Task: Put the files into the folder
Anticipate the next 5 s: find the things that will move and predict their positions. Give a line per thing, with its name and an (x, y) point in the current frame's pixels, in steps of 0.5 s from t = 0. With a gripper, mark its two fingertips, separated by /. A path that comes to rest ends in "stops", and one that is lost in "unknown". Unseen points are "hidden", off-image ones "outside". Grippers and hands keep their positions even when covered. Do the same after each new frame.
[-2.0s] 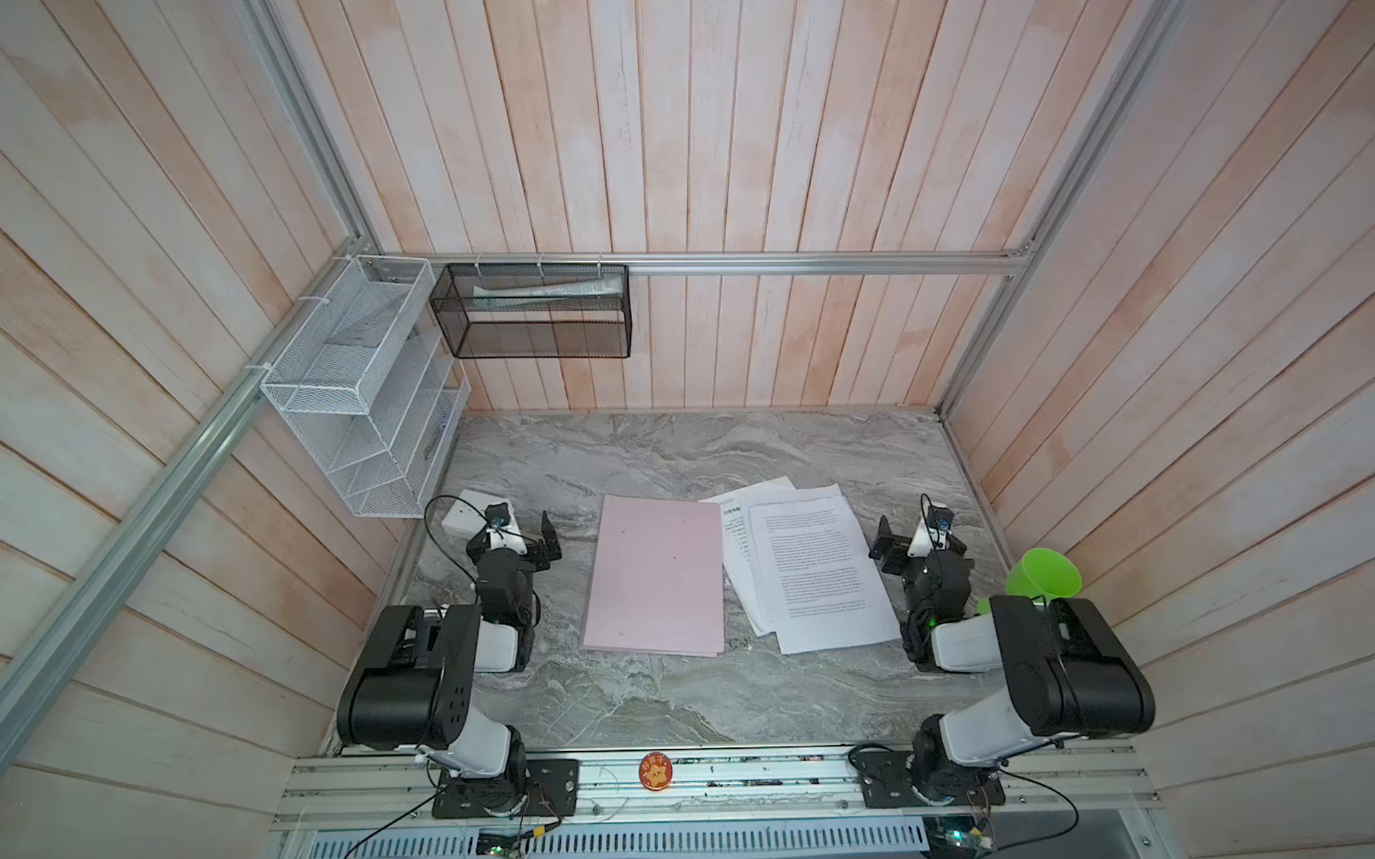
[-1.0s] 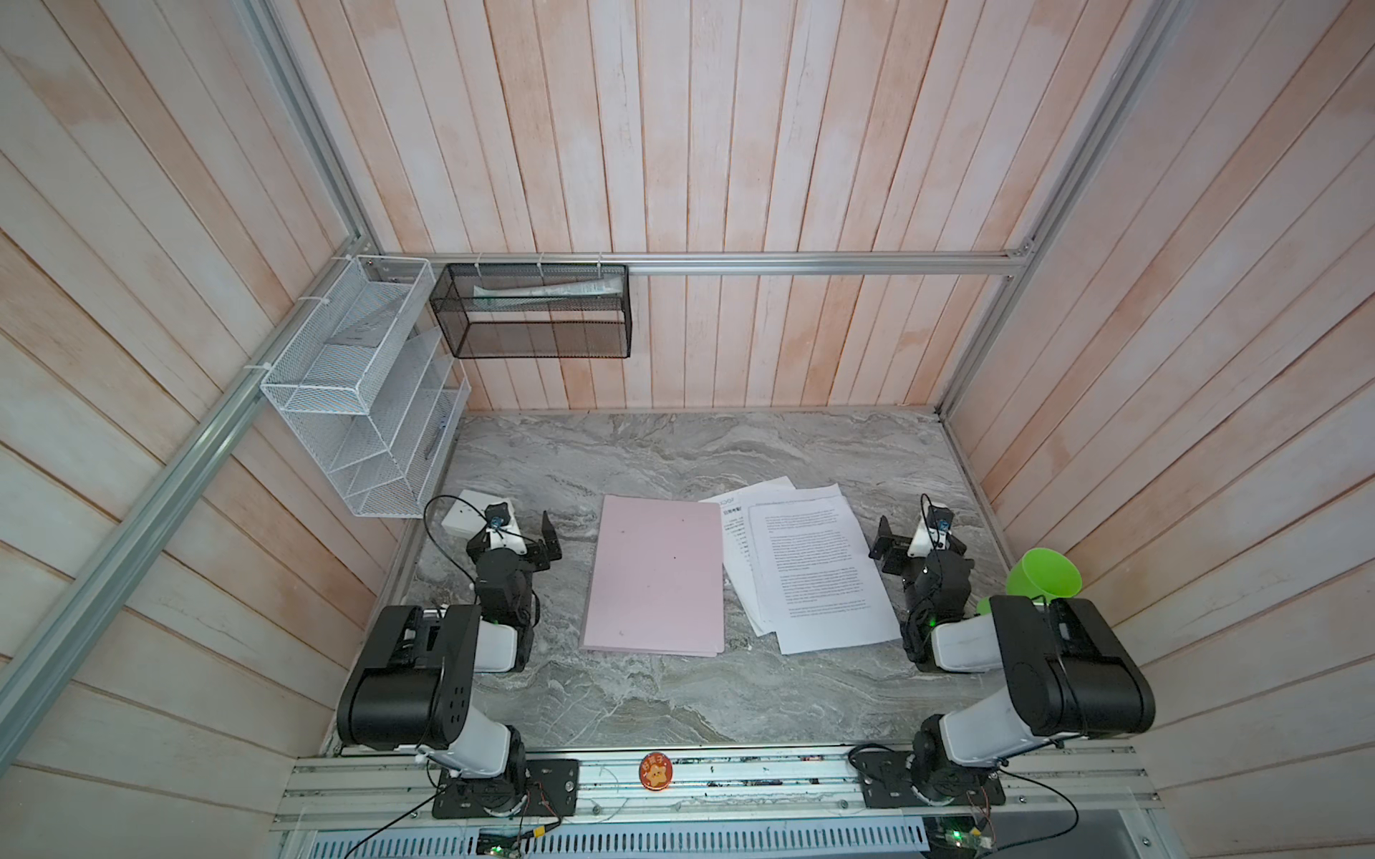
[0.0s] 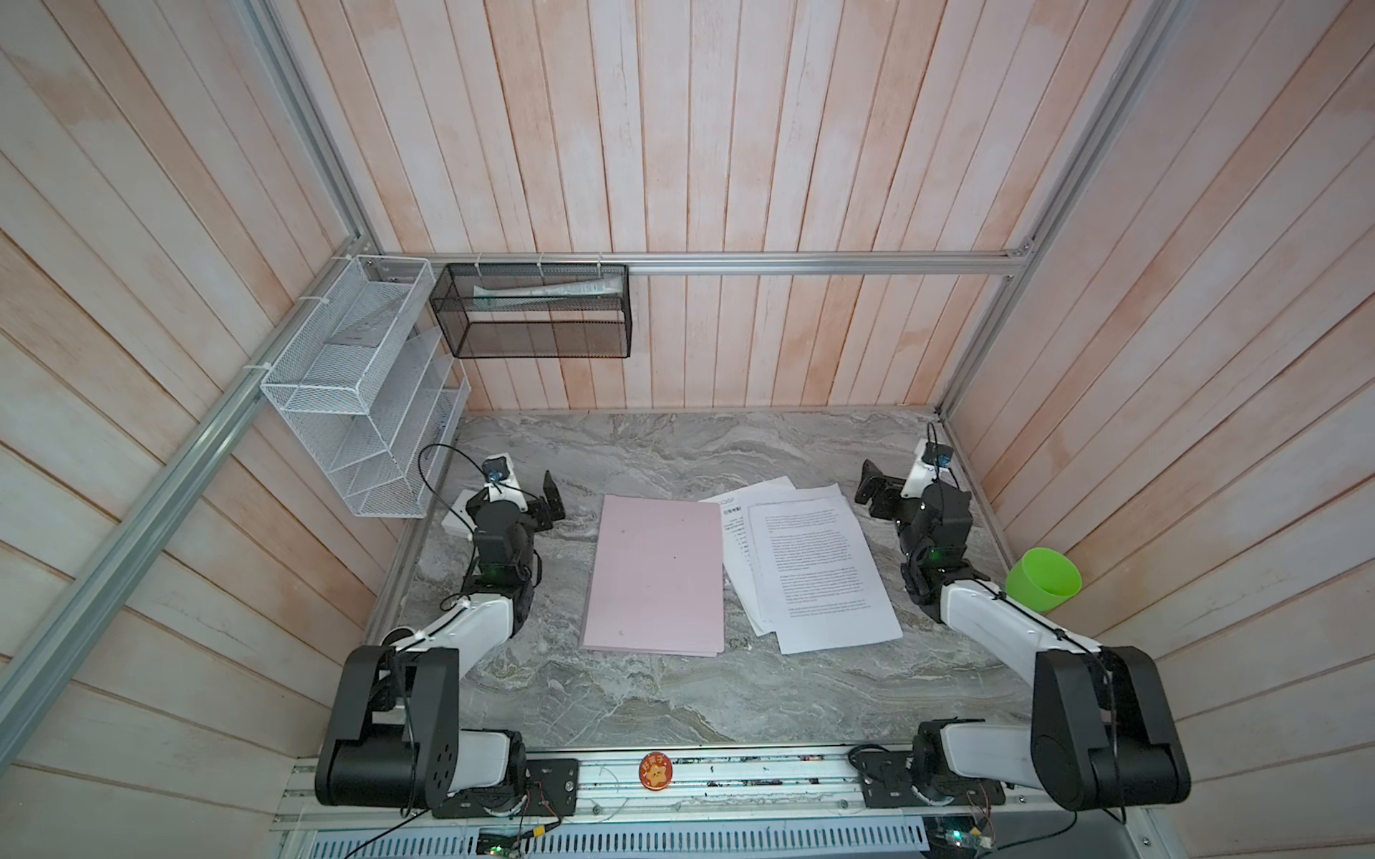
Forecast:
robot's left gripper: (494, 484)/(547, 474) (559, 521)/(603, 511) (580, 560)/(619, 546) (584, 588)/(621, 570) (593, 586)/(626, 567) (595, 585)/(628, 567) (595, 588)/(630, 570) (580, 537)/(630, 526) (644, 539)/(705, 550) (645, 563)/(697, 574) (664, 574)/(670, 575)
robot's right gripper: (865, 463)/(915, 472) (764, 499)/(786, 503) (733, 549)/(740, 552) (727, 564)/(734, 569) (722, 571)/(729, 576) (717, 569)/(723, 573) (705, 550)/(708, 553) (698, 539)/(698, 539) (684, 517)/(684, 517) stops

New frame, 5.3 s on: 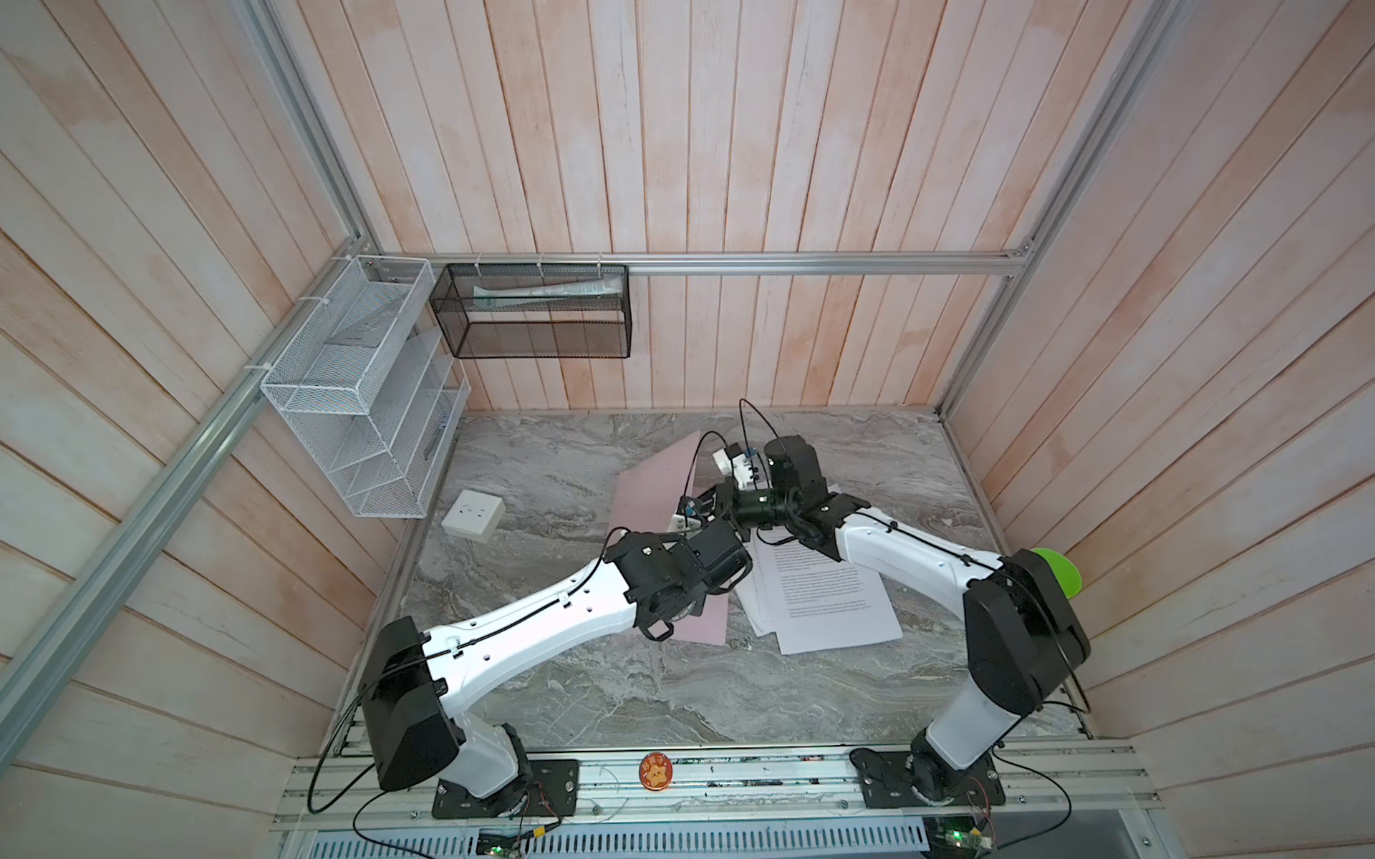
pink folder: (666, 550) (688, 553) (703, 555) (692, 552) (685, 551) (677, 550) (671, 552) stops
robot's left gripper: (669, 575)/(669, 575) (661, 567)/(661, 567) (665, 549)/(665, 549) (597, 576)/(615, 571) (515, 582)/(563, 557) (552, 496)/(591, 479) (608, 547)/(642, 531) (580, 573)/(614, 554) (562, 578)/(594, 555) (563, 557)/(596, 536) (631, 493)/(666, 479)
robot's right gripper: (680, 510)/(684, 514) (746, 457)/(750, 465) (702, 509)/(707, 515) (656, 509)/(664, 511) (625, 524)/(635, 524) (605, 534)/(615, 532) (629, 557)/(638, 556) (699, 548)/(705, 551) (706, 578)/(710, 581) (707, 586)/(710, 590) (712, 528)/(718, 534)

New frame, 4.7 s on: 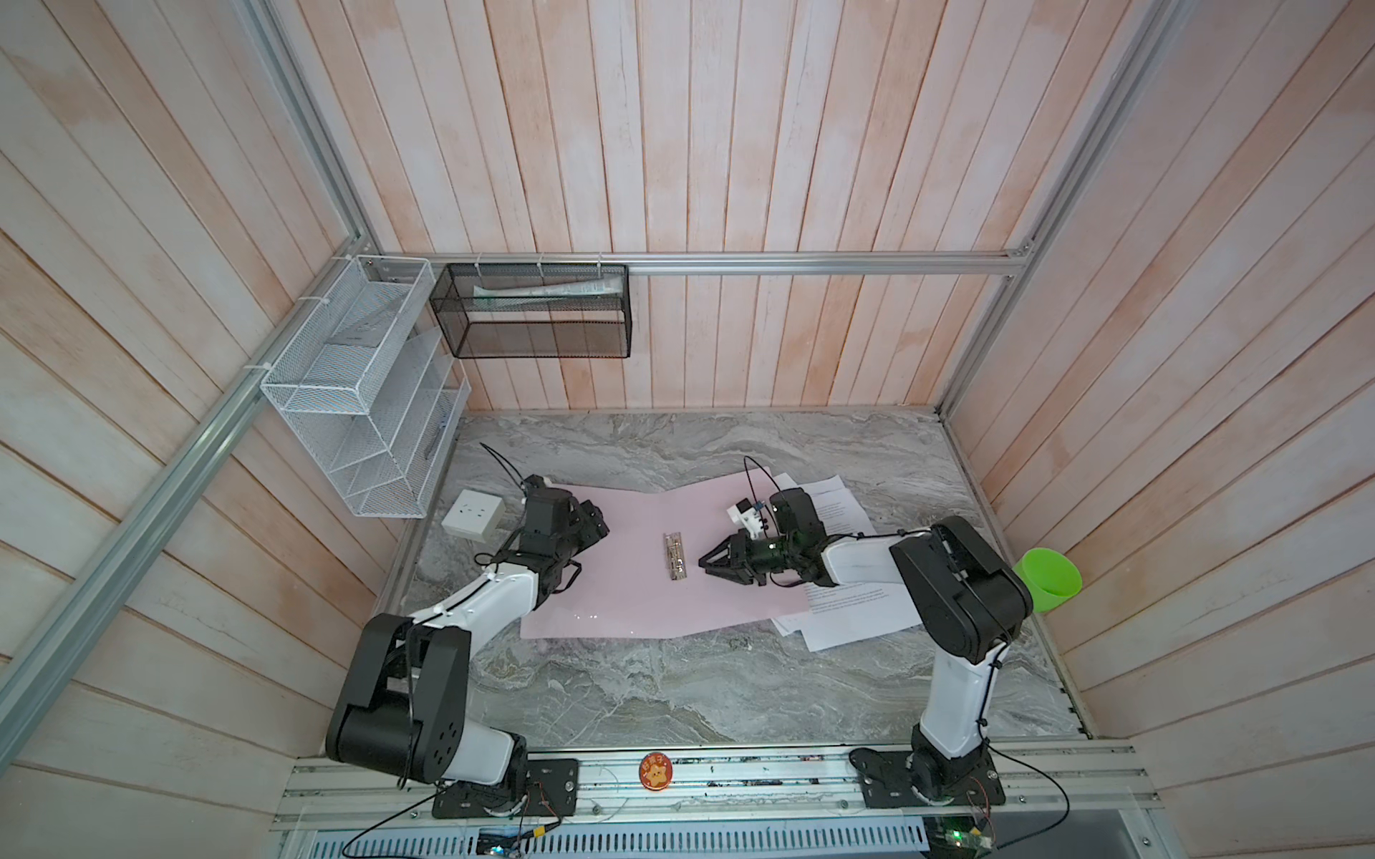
white sheet with dense printed text: (838, 565) (838, 565) (838, 565) (838, 565) (822, 563) (806, 563) (789, 563) (790, 564) (804, 568) (818, 571) (819, 571)
robot's left gripper: (568, 531)/(601, 511) (659, 498)/(693, 488) (685, 510)/(719, 504) (691, 525)/(723, 522) (693, 540)/(725, 538) stops
robot's right gripper: (700, 562)/(705, 568) (766, 489)/(772, 495) (894, 489)/(913, 501) (883, 552)/(900, 566) (865, 553)/(875, 564) (851, 558)/(861, 568) (836, 568)/(841, 572) (825, 568)/(825, 568) (877, 565)/(877, 565) (869, 579)/(877, 591) (870, 601)/(879, 615)

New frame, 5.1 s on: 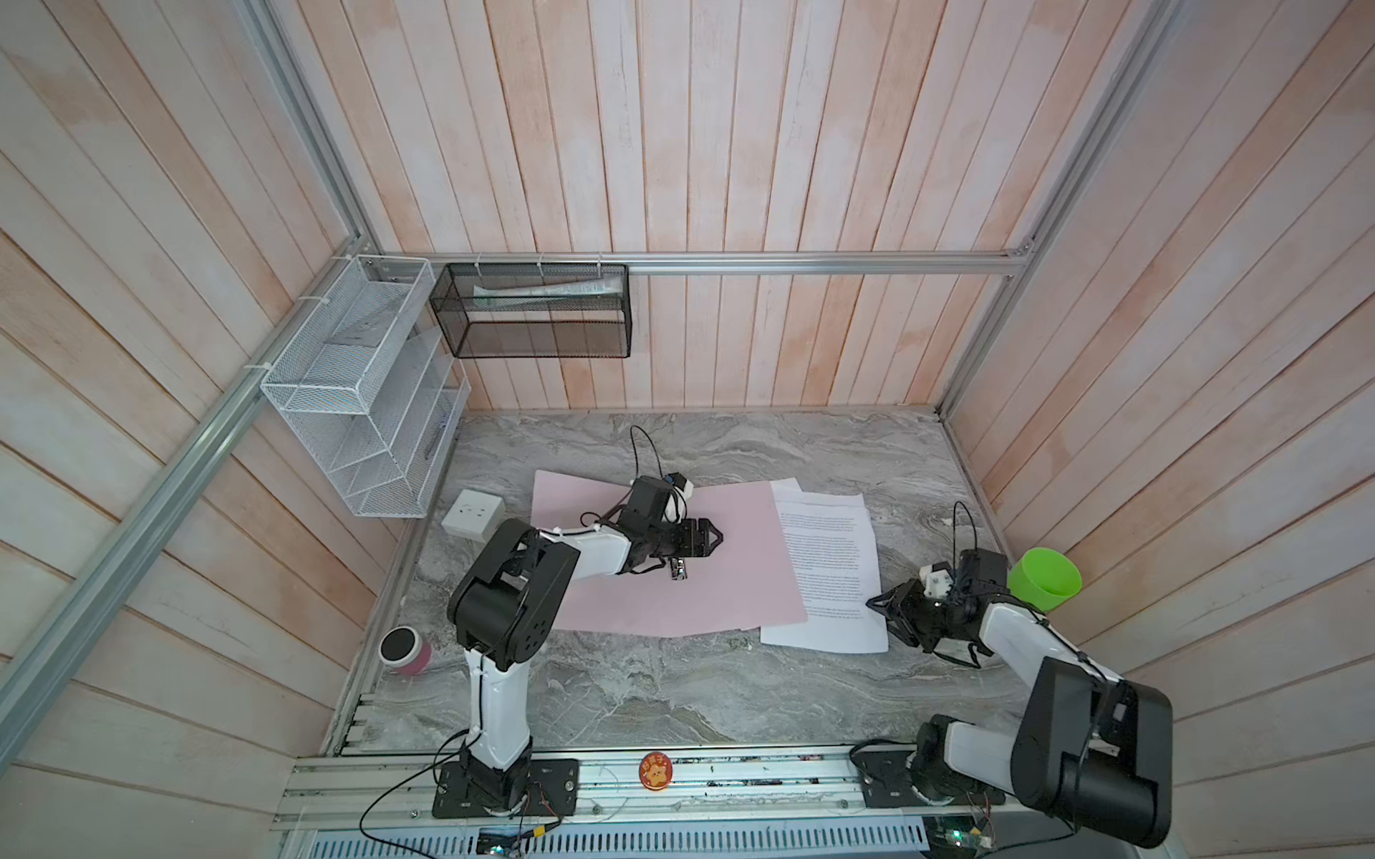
white sheet with dense printed text: (819, 571) (816, 571) (816, 571) (816, 571) (816, 571) (815, 569) (818, 562) (824, 524) (787, 478) (718, 496) (696, 493)
robot's left gripper: (691, 540)/(722, 539) (691, 540)/(722, 539) (693, 541)/(724, 540) (694, 542)/(724, 541) (694, 542)/(725, 541) (696, 541)/(726, 541) (696, 541)/(725, 540) (693, 536)/(723, 533) (613, 478)/(645, 467) (557, 553)/(593, 531) (530, 589)/(564, 561)
robot's right gripper: (870, 604)/(879, 618) (866, 616)/(876, 632) (855, 614)/(861, 630) (853, 612)/(859, 627) (858, 598)/(864, 609) (857, 589)/(858, 591) (852, 564)/(852, 564) (866, 513)/(866, 513) (820, 456)/(820, 456) (729, 480)/(729, 480) (704, 470)/(704, 470)

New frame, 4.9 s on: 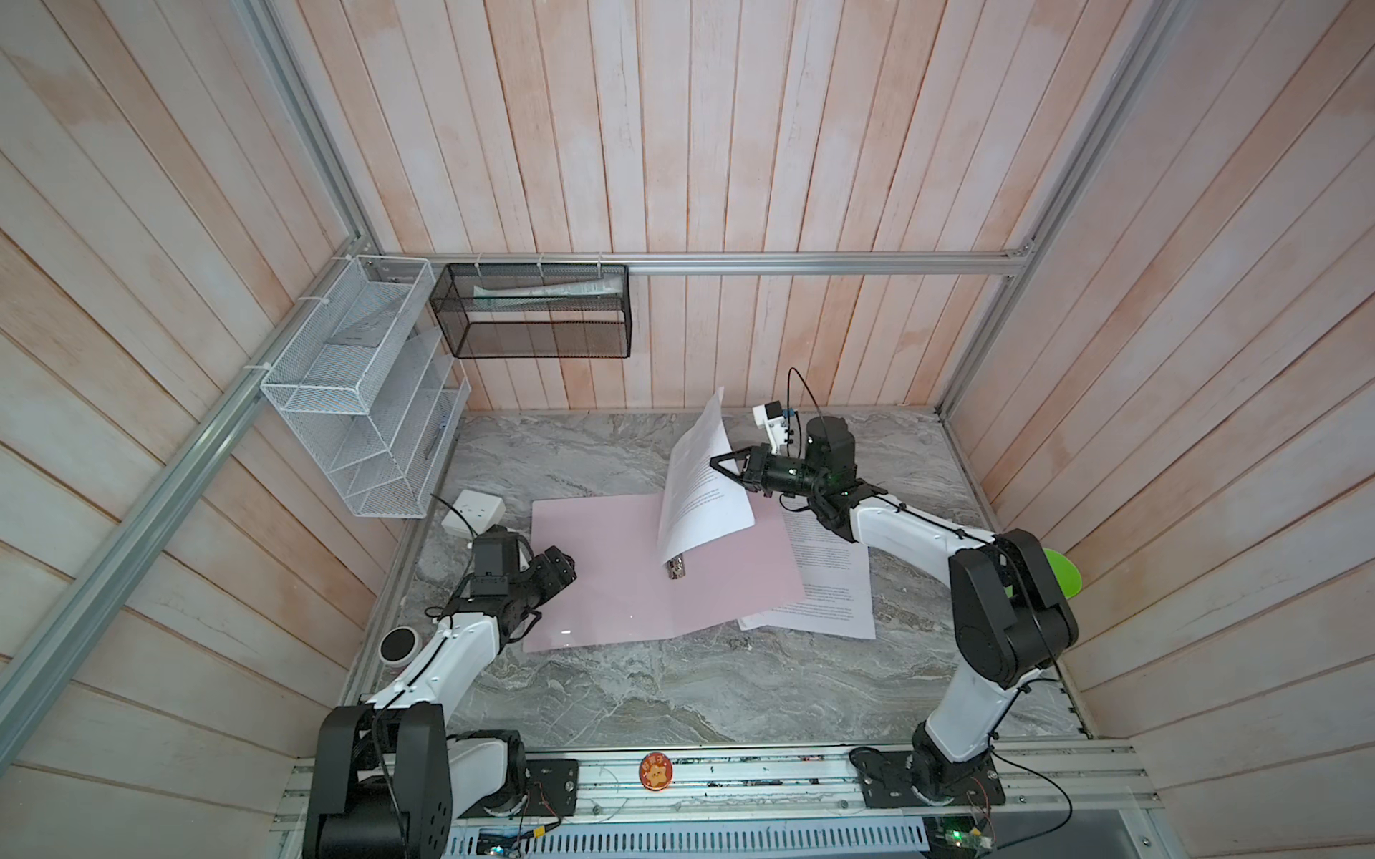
white sheet with dense printed text: (700, 487) (679, 513) (681, 513) (681, 509) (668, 513) (673, 500) (667, 508) (663, 514) (657, 524) (652, 535) (646, 545)
robot's right gripper: (710, 463)/(710, 463) (702, 496)/(702, 496) (708, 499)/(708, 499) (706, 498)/(706, 498) (694, 507)/(694, 507) (694, 491)/(694, 491) (685, 511)/(685, 511) (682, 512)/(682, 512) (676, 522)/(676, 522) (673, 530)/(673, 530) (672, 538)/(672, 538)

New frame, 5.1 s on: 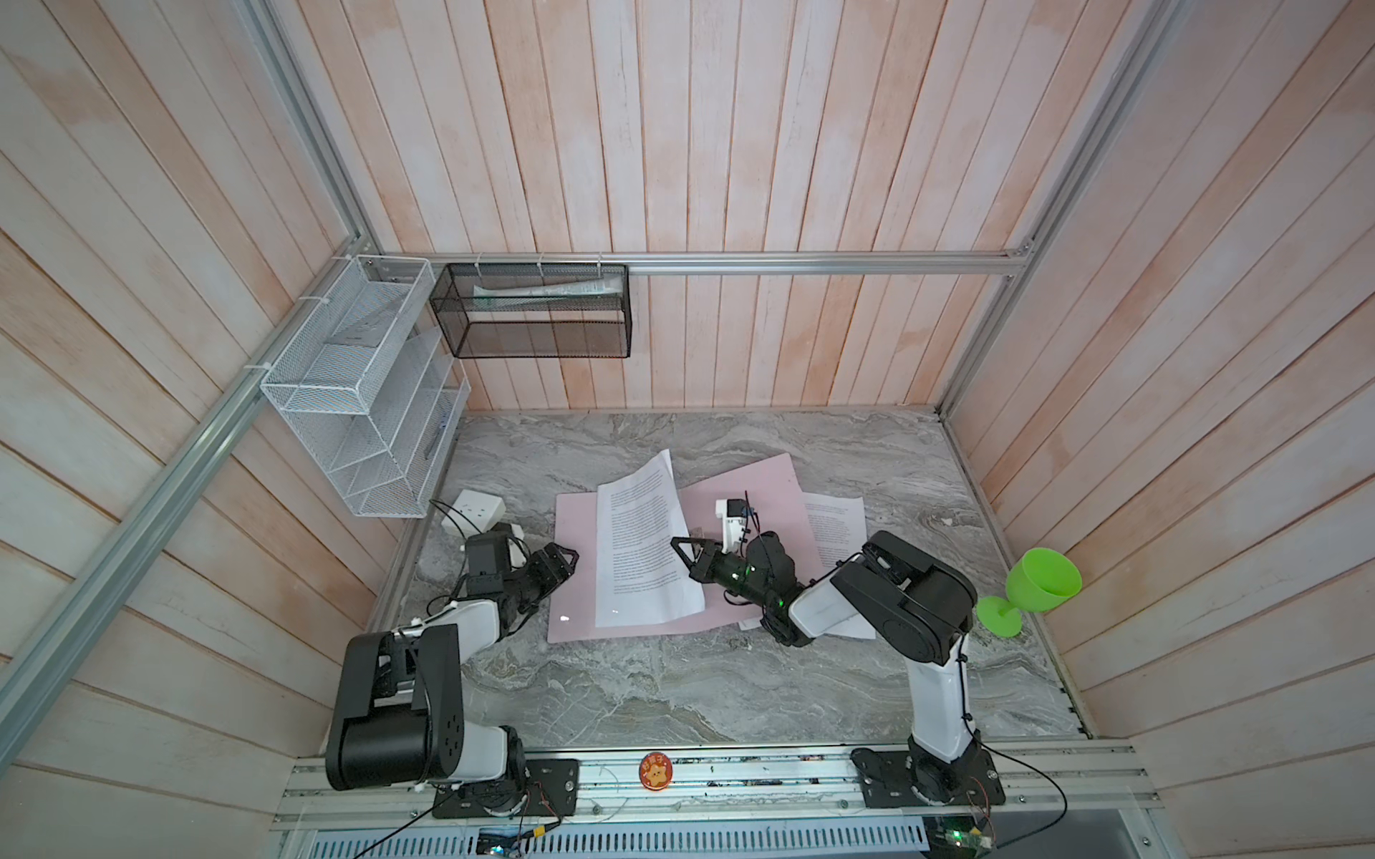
robot's left gripper: (551, 579)/(577, 556) (551, 578)/(577, 555) (552, 577)/(576, 553) (556, 577)/(578, 554) (561, 582)/(581, 559) (561, 583)/(581, 560) (564, 582)/(578, 566) (570, 576)/(579, 564) (571, 567)/(579, 556) (576, 555)/(580, 550) (579, 548)/(580, 547)
robot's right gripper: (672, 542)/(672, 542) (666, 538)/(666, 538) (678, 549)/(678, 549) (678, 554)/(678, 554) (675, 556)/(675, 556) (669, 558)/(669, 558) (658, 532)/(671, 536) (708, 505)/(717, 508) (682, 497)/(695, 501) (663, 506)/(674, 509) (659, 510)/(659, 510)

